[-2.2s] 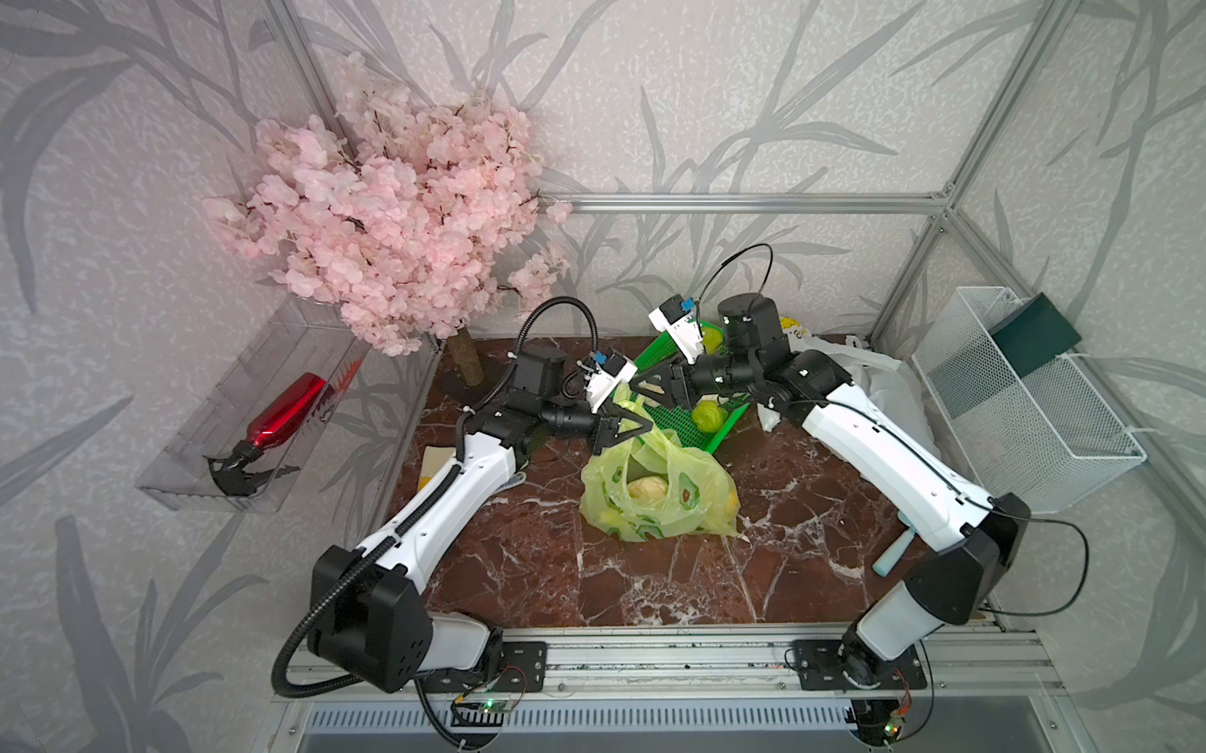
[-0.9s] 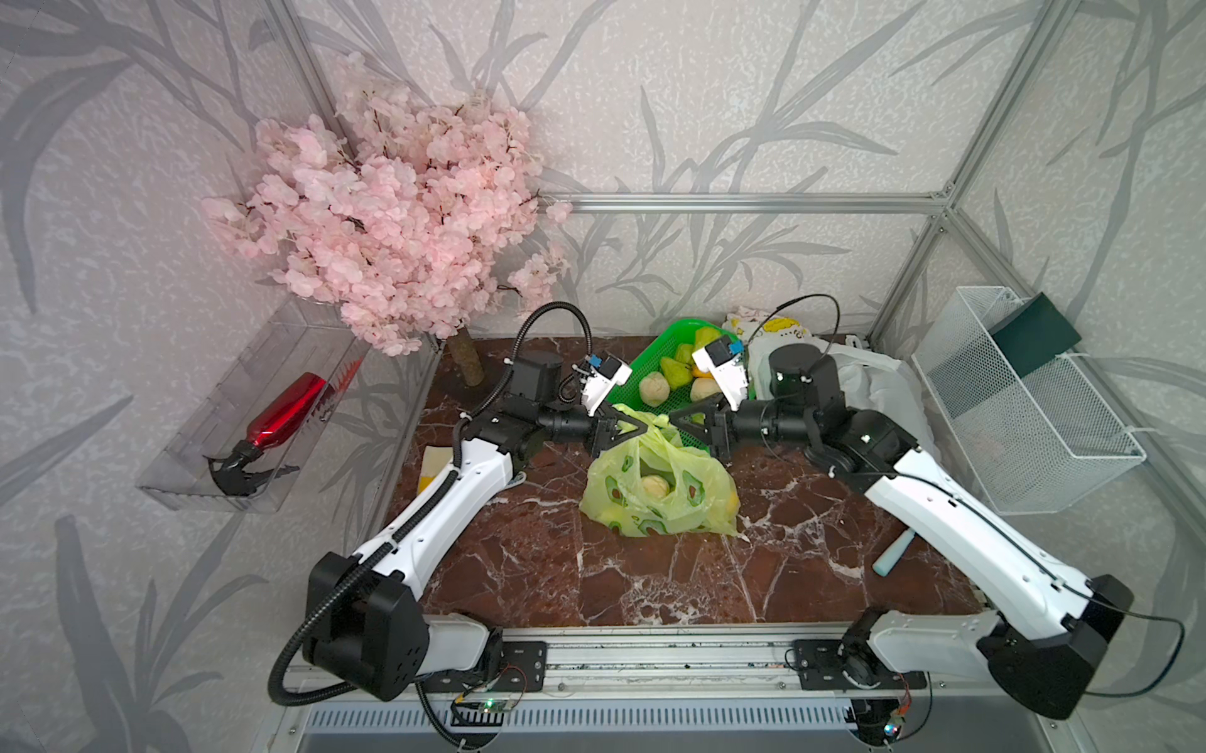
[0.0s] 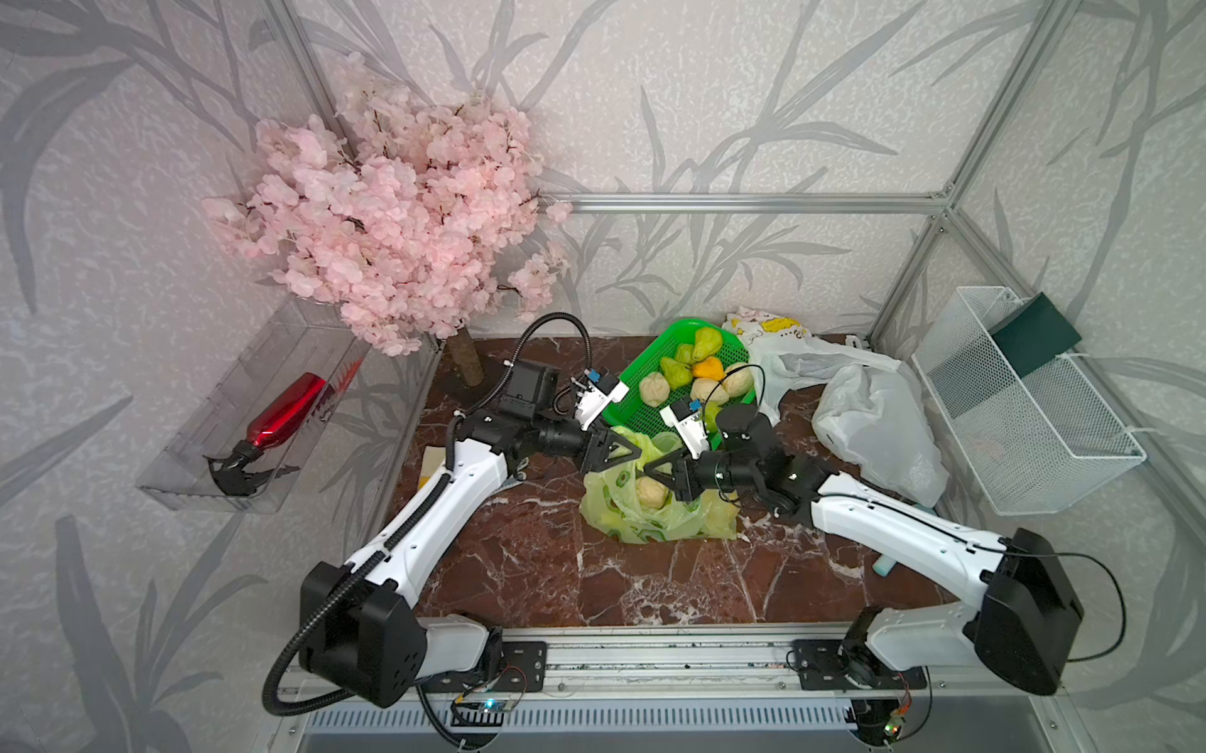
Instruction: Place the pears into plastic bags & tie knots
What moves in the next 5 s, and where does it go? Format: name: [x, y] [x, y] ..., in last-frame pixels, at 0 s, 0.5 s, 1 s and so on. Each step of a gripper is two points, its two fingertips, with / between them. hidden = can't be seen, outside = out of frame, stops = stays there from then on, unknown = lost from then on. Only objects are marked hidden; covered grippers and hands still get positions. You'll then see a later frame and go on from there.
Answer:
yellow-green plastic bag of pears: [658, 489] [657, 489] [656, 489] [656, 490] [654, 495] [645, 501] [637, 495] stops
robot's left gripper: [633, 445]/[640, 453] [642, 442]/[643, 443] [641, 442]/[642, 443] [641, 441]/[643, 444] [647, 468]/[653, 478] [625, 454]/[632, 464] [642, 449]/[649, 455] [625, 432]/[635, 438] [634, 434]/[635, 435] [615, 424]/[616, 424] [616, 422]/[617, 422]
robot's right gripper: [645, 470]/[646, 470] [640, 477]/[646, 472] [656, 465]/[667, 435] [647, 454]/[648, 452] [647, 432]/[648, 431] [639, 421]/[640, 420] [635, 419]/[636, 418] [633, 421]/[634, 420] [632, 421]/[633, 420] [666, 434]/[678, 430] [640, 468]/[655, 465]

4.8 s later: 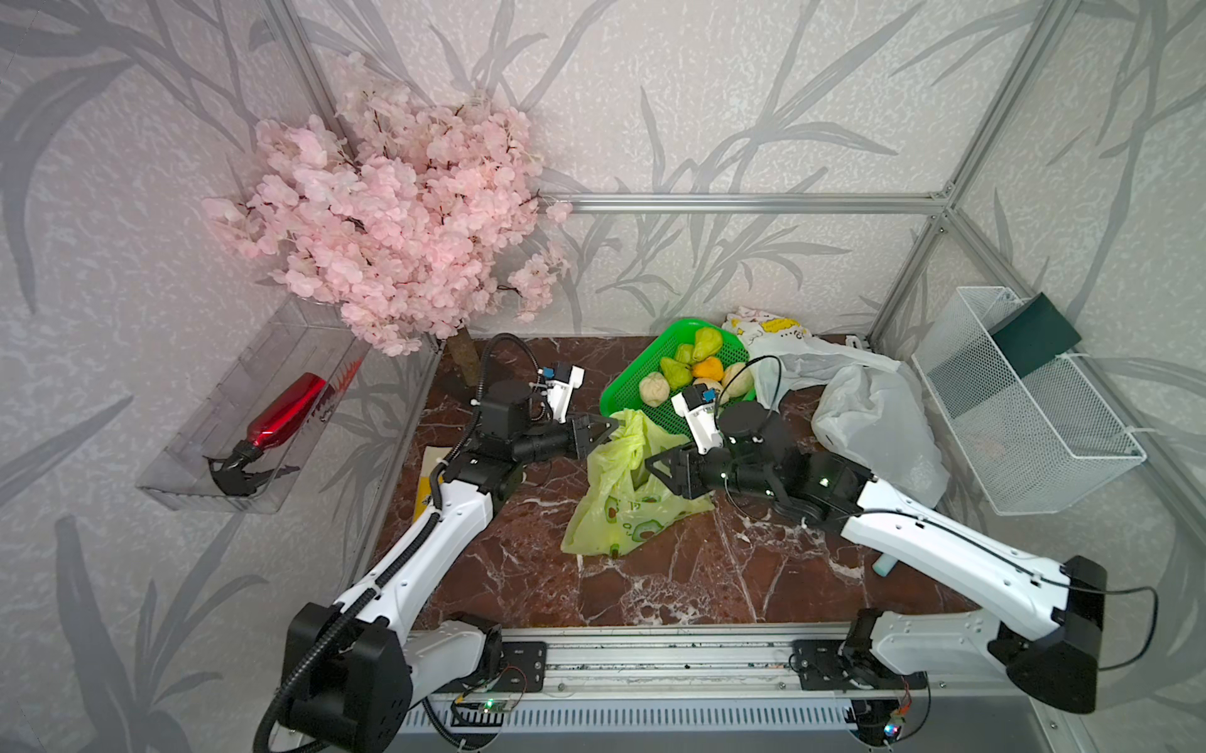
yellow-green plastic bag of pears: [631, 491] [631, 491] [631, 491] [631, 491] [634, 502] [633, 509] [631, 512] [629, 516] [599, 500] [531, 459] [528, 427]
robot's left gripper: [615, 423]/[616, 423] [616, 422]/[617, 422] [617, 423]/[617, 423] [614, 426]/[615, 426] [574, 444]/[575, 444] [550, 469]/[551, 469] [581, 441]/[609, 454] [595, 476]/[630, 504] [592, 482]/[593, 483] [515, 424]/[516, 425] [478, 396]/[528, 400]
robot's right gripper: [647, 462]/[661, 458] [639, 467]/[654, 465] [631, 464]/[647, 462] [634, 461]/[635, 461] [721, 481]/[722, 482] [744, 498]/[745, 498] [718, 526]/[742, 532] [663, 538]/[686, 542] [651, 523]/[676, 527] [710, 456]/[733, 466] [798, 417]/[838, 429]

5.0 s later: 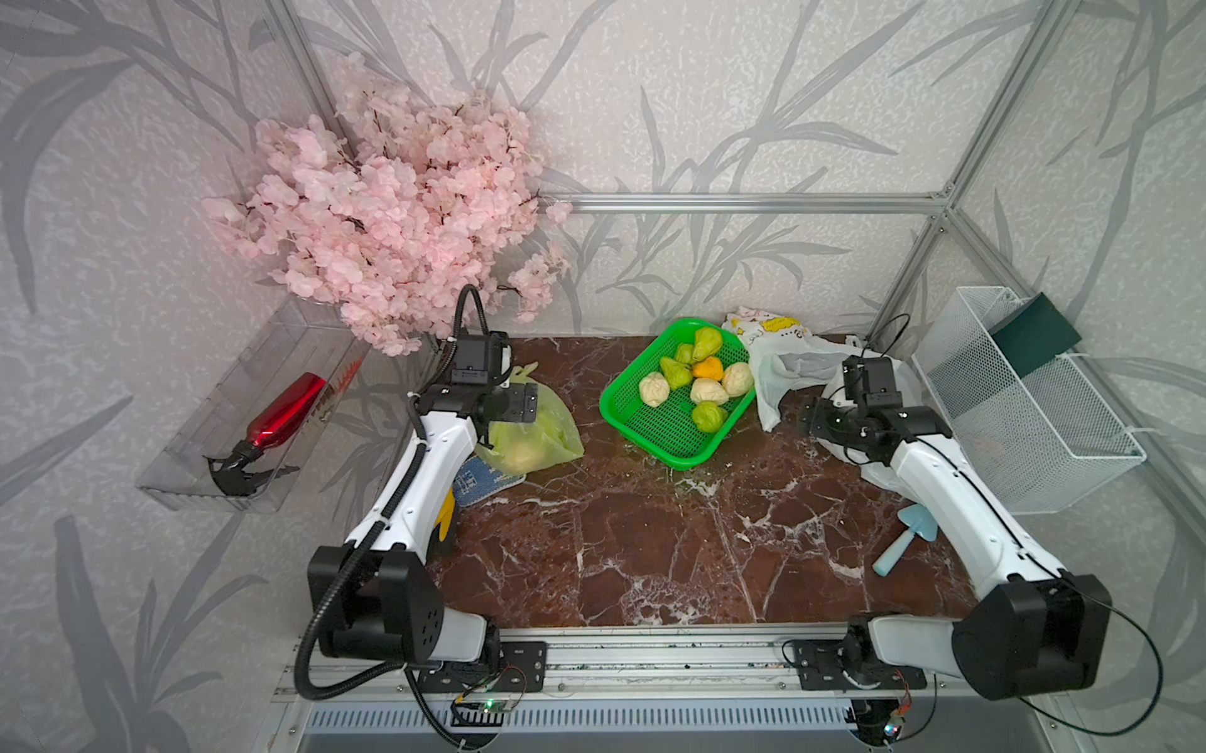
white plastic bag with cartoon print: [801, 358] [801, 358] [798, 359] [794, 366] [783, 384] [744, 441] [726, 469] [740, 454] [746, 458] [756, 481] [759, 484]
robot's left gripper: [478, 396]/[528, 400] [506, 402]/[546, 397] [539, 418]/[573, 417] [547, 419]/[581, 420] [529, 421]/[558, 418] [482, 401]/[514, 392] [531, 409]/[561, 405] [558, 454]/[586, 450] [607, 491]/[640, 484] [660, 480]/[693, 485] [628, 495]/[664, 510]
robot's right gripper: [798, 417]/[839, 429] [796, 413]/[837, 420] [748, 377]/[782, 387] [762, 402]/[766, 402] [680, 347]/[682, 346] [682, 544]/[690, 507] [682, 476]/[709, 435] [710, 400]/[749, 365] [712, 402]/[753, 380] [713, 415]/[754, 402] [712, 411]/[752, 403]

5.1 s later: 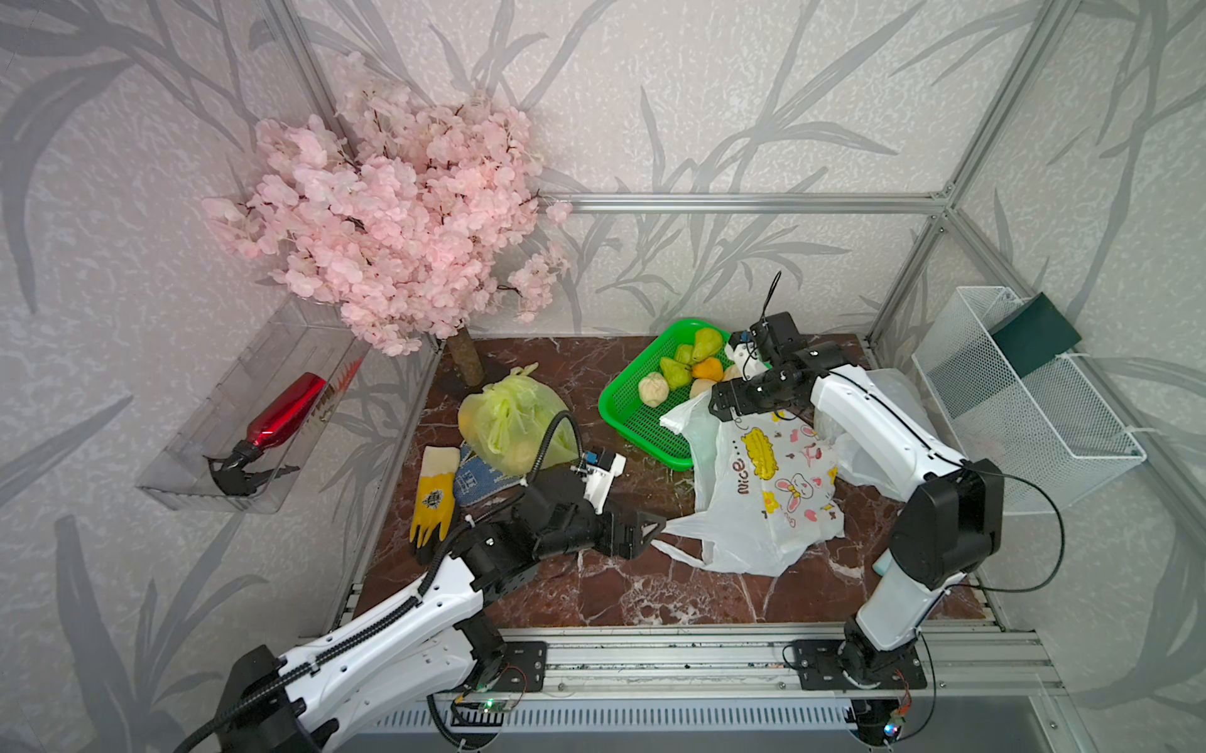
white plastic bag with cartoon print: [759, 484] [758, 484] [727, 499] [676, 510] [605, 503] [597, 505] [589, 507] stops
green pear: hidden hidden hidden hidden [709, 416] [709, 416] [709, 416] [707, 414] [701, 405] [680, 408] [620, 453]
robot's left gripper: [626, 509]/[663, 524] [657, 542]/[666, 546] [625, 487]/[625, 488] [577, 423]/[580, 425] [540, 363]/[571, 371] [541, 405]/[585, 415] [568, 419]/[571, 421] [573, 392]/[574, 393] [579, 396]/[580, 396] [588, 402]/[589, 402] [596, 394]/[597, 394]
robot's right gripper: [711, 410]/[751, 402] [707, 404]/[746, 397] [706, 399]/[741, 370] [665, 408]/[694, 390] [685, 405]/[718, 402] [687, 402]/[719, 405] [689, 399]/[723, 401] [681, 411]/[721, 401] [691, 423]/[713, 414] [670, 387]/[690, 385] [610, 456]/[626, 460]

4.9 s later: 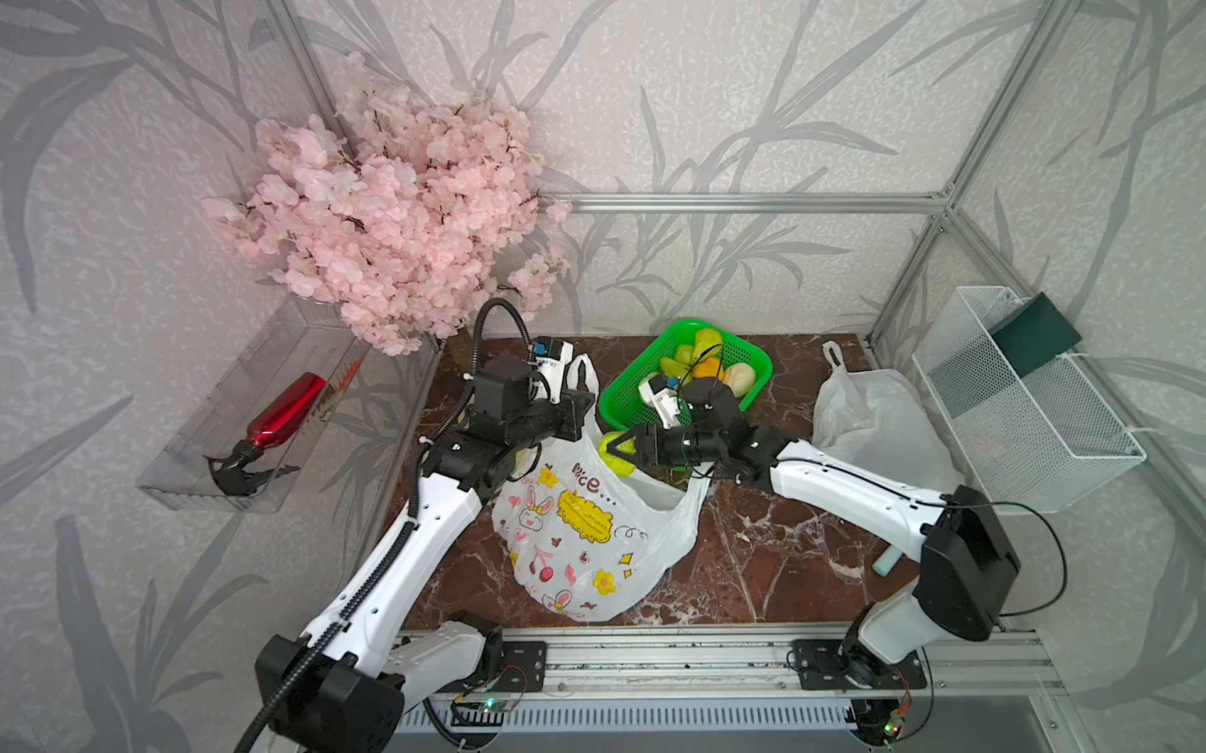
white plastic bag with cartoon print: [594, 520] [585, 500] [597, 502] [596, 490] stops
cream pear: hidden hidden [709, 392] [709, 392] [709, 392] hidden hidden hidden [639, 424] hidden hidden
robot's left gripper: [593, 398]/[594, 398] [598, 389]/[598, 389] [603, 383]/[604, 383] [614, 377]/[615, 377] [583, 380]/[584, 380] [593, 385]/[594, 385] [595, 390]/[596, 390] [597, 388]/[598, 388] [606, 396]/[607, 396] [603, 393]/[604, 393] [592, 397]/[593, 397]
robot's right gripper: [610, 448]/[625, 450] [628, 438]/[642, 442] [614, 443]/[623, 452] [591, 442]/[617, 444] [635, 411]/[670, 408] [681, 411]/[717, 393] [690, 401]/[711, 386] [671, 386]/[693, 381] [611, 435]/[623, 444] [589, 439]/[620, 444] [642, 370]/[677, 372]

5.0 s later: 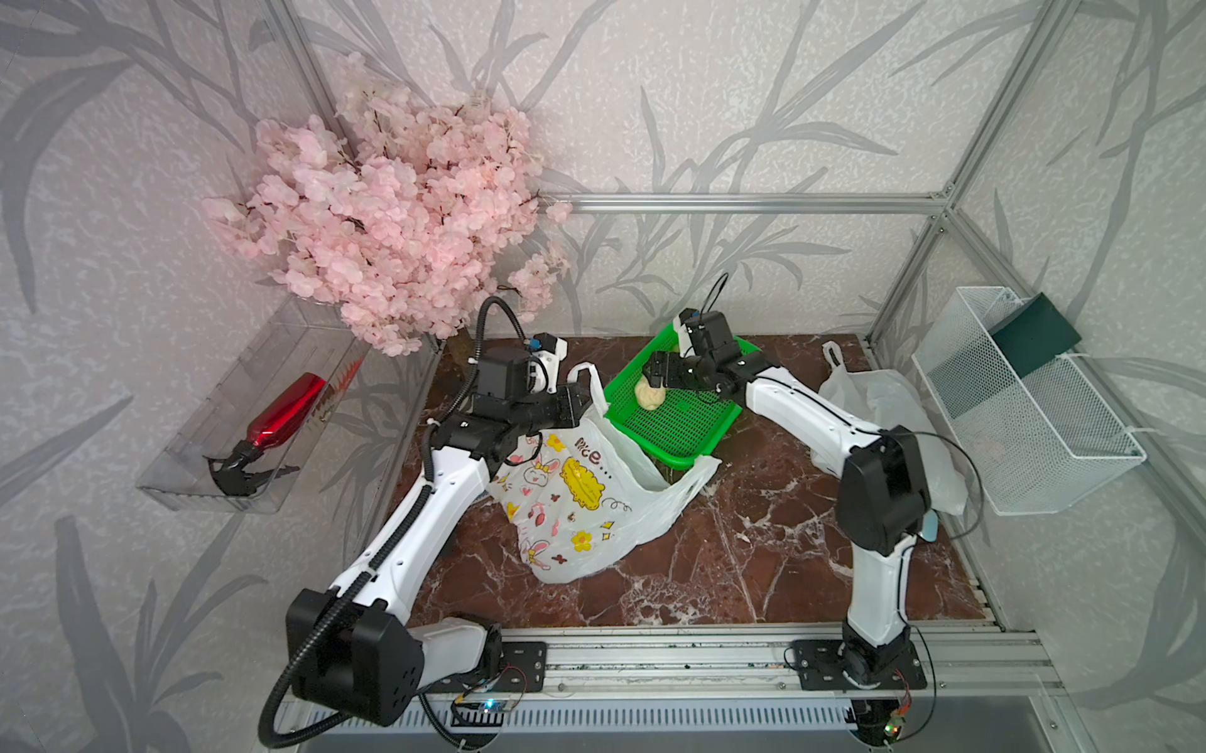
cream pear: [650, 392] [650, 392] [654, 392] [640, 425] [626, 461] hidden hidden hidden hidden hidden hidden
orange pear: hidden hidden hidden hidden hidden [697, 388] [695, 392] [692, 396] [688, 401] [647, 444] [629, 465]
robot's left gripper: [592, 397]/[593, 397] [595, 400]/[595, 400] [594, 404]/[595, 404] [598, 401]/[599, 401] [622, 414]/[623, 414] [618, 411]/[619, 412] [597, 395]/[598, 395] [598, 403]/[598, 402] stops
robot's right gripper: [642, 370]/[677, 372] [632, 397]/[663, 395] [645, 406]/[669, 401] [655, 483]/[667, 464] [622, 466]/[635, 457] [590, 465]/[619, 462] [685, 382]/[717, 383] [681, 390]/[712, 388] [687, 398]/[703, 395] [645, 448]/[662, 444] [650, 449]/[668, 448]

